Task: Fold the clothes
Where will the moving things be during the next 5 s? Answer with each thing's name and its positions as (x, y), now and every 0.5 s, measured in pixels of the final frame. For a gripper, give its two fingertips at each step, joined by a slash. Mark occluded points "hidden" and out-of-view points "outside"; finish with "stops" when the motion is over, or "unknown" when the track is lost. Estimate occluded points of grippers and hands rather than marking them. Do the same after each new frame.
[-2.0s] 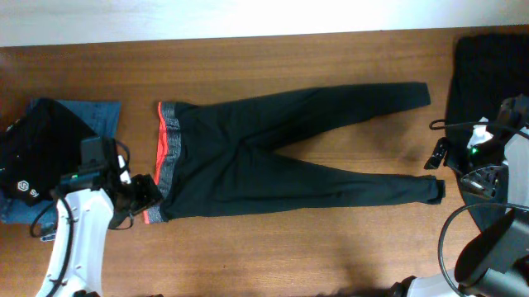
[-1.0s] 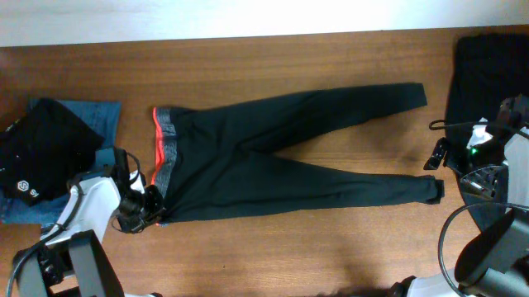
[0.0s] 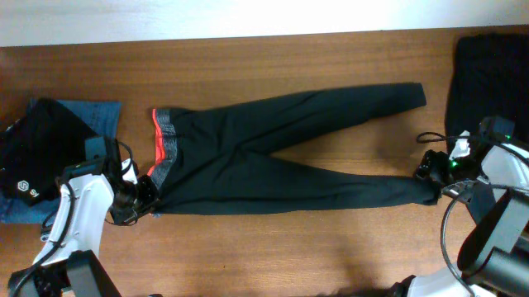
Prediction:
black leggings with red and grey waistband: (266, 153) (269, 146) (272, 134) (266, 127) (260, 126) (258, 125) (256, 125) (256, 125) (256, 125) (256, 125) (266, 129)
robot's left gripper: (149, 209)/(151, 208) (149, 212)/(150, 211) (123, 162)/(124, 161) (115, 132)/(116, 132) (123, 117)/(124, 117) (127, 120)/(132, 117) (120, 132)/(146, 120) (124, 104)/(136, 100) (156, 113)/(170, 109) stops
robot's right gripper: (415, 174)/(444, 192) (426, 187)/(426, 187) (467, 118)/(467, 118) (461, 84)/(461, 84) (432, 81)/(432, 81) (426, 74)/(435, 77) (401, 94)/(433, 105) (392, 94)/(416, 100) (395, 88)/(425, 94) (389, 99)/(419, 101) (402, 109)/(402, 109)

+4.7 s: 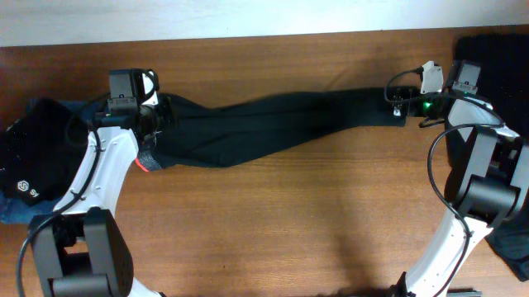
black leggings with red and grey waistband: (256, 125) (270, 130) (289, 134) (277, 133) (260, 134) (260, 134) (237, 134) (271, 139) stops
robot's left gripper: (157, 113)/(171, 109) (157, 114)/(171, 110) (158, 117)/(172, 113) (158, 120)/(172, 116) (158, 122)/(173, 118) (166, 139)/(197, 129) (163, 130)/(163, 130) (281, 116)/(281, 116) (297, 102)/(306, 111) (172, 82)/(213, 91) (157, 89)/(199, 95)
robot's right gripper: (389, 101)/(418, 102) (406, 114)/(406, 114) (445, 141)/(445, 141) (388, 102)/(388, 102) (287, 122)/(304, 114) (340, 121)/(359, 118) (345, 124)/(361, 122) (370, 130)/(387, 130) (370, 131)/(387, 131) (309, 141)/(323, 136) (253, 151)/(274, 145)

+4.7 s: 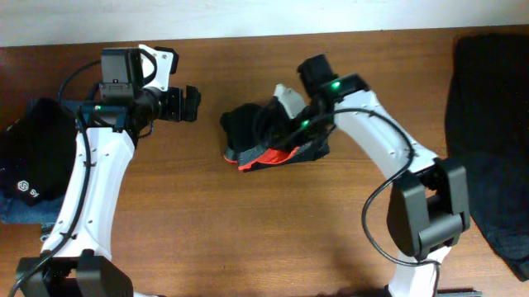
black leggings with red and grey waistband: (274, 138) (274, 138) (274, 138) (277, 137) (284, 135) (288, 134) (288, 134) (363, 123) (438, 113) (432, 115) (376, 126)
robot's right gripper: (271, 145)/(287, 138) (247, 148)/(273, 143) (246, 135)/(266, 134) (250, 138)/(258, 138) (311, 111)/(313, 111) (328, 120)/(347, 120) (312, 124)/(339, 122) (322, 115)/(322, 115) (523, 11)/(523, 11) (344, 67)/(349, 65) (311, 90)/(322, 82)

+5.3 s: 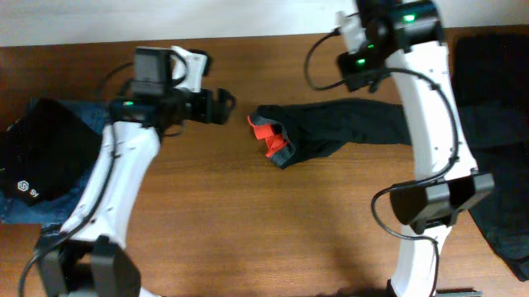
black leggings with red and grey waistband: (376, 126) (376, 126) (350, 120) (288, 118) (258, 120) (258, 120) (258, 120) (258, 120) (260, 113) stops
robot's left gripper: (198, 92)/(236, 98) (266, 121)/(298, 119) (258, 112)/(258, 112) (200, 85)/(200, 85) (187, 89)/(187, 89) stops
robot's right gripper: (350, 80)/(369, 73) (401, 78)/(423, 76) (403, 79)/(425, 78) (394, 103)/(421, 104) (377, 135)/(402, 136) (369, 136)/(394, 136) (368, 133)/(393, 134) (377, 141)/(377, 141) (382, 37)/(409, 42) (372, 90)/(402, 92) (352, 112)/(378, 112)

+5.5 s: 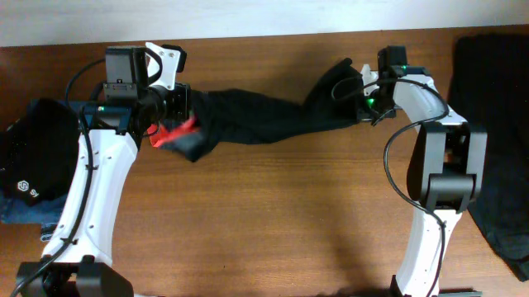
black leggings with red and grey waistband: (260, 115) (279, 118) (319, 116) (332, 116) (332, 116) (332, 116) (332, 116) (328, 113) (315, 109) (269, 99) (252, 91)
robot's left gripper: (186, 89)/(188, 90) (177, 90)/(178, 90) (220, 103)/(228, 106) (294, 128)/(311, 137) (311, 138)/(331, 143) (310, 124)/(332, 122) (307, 132)/(328, 128) (319, 125)/(319, 125) (273, 92)/(273, 92) (172, 43)/(172, 43) (135, 40)/(136, 40)
robot's right gripper: (358, 118)/(358, 118) (409, 79)/(409, 79) (424, 69)/(424, 69) (420, 71)/(421, 71) (420, 72)/(421, 72) (420, 73)/(421, 73) (420, 73)/(421, 73) (420, 73)/(421, 73) (420, 73)/(420, 73) (430, 74)/(430, 74) (441, 78)/(441, 78)

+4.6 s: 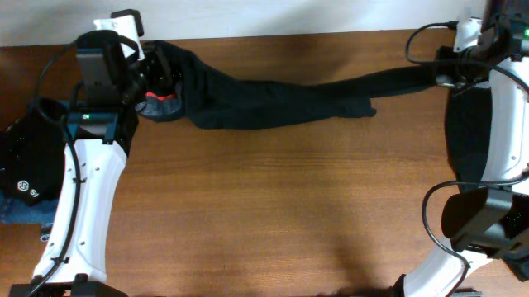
black leggings with red and grey waistband: (256, 96) (251, 90) (253, 92) (274, 115) (277, 118) (277, 118) (273, 115) (240, 96) (229, 94) (230, 104) (231, 107)
robot's left gripper: (157, 46)/(157, 46) (141, 36)/(141, 36) (185, 20)/(193, 25) (178, 44)/(194, 48) (206, 123)/(222, 117) (213, 140)/(230, 131) (227, 133)/(227, 133) (122, 30)/(122, 30) (128, 43)/(128, 43) (124, 54)/(124, 54) (121, 57)/(121, 57)
robot's right gripper: (438, 77)/(438, 77) (441, 78)/(441, 78) (441, 79)/(441, 79) (441, 79)/(441, 79) (441, 80)/(441, 80) (441, 80)/(441, 80) (441, 80)/(441, 80) (450, 82)/(451, 82) (463, 78)/(463, 78) (462, 91)/(462, 91) (478, 107)/(479, 107)

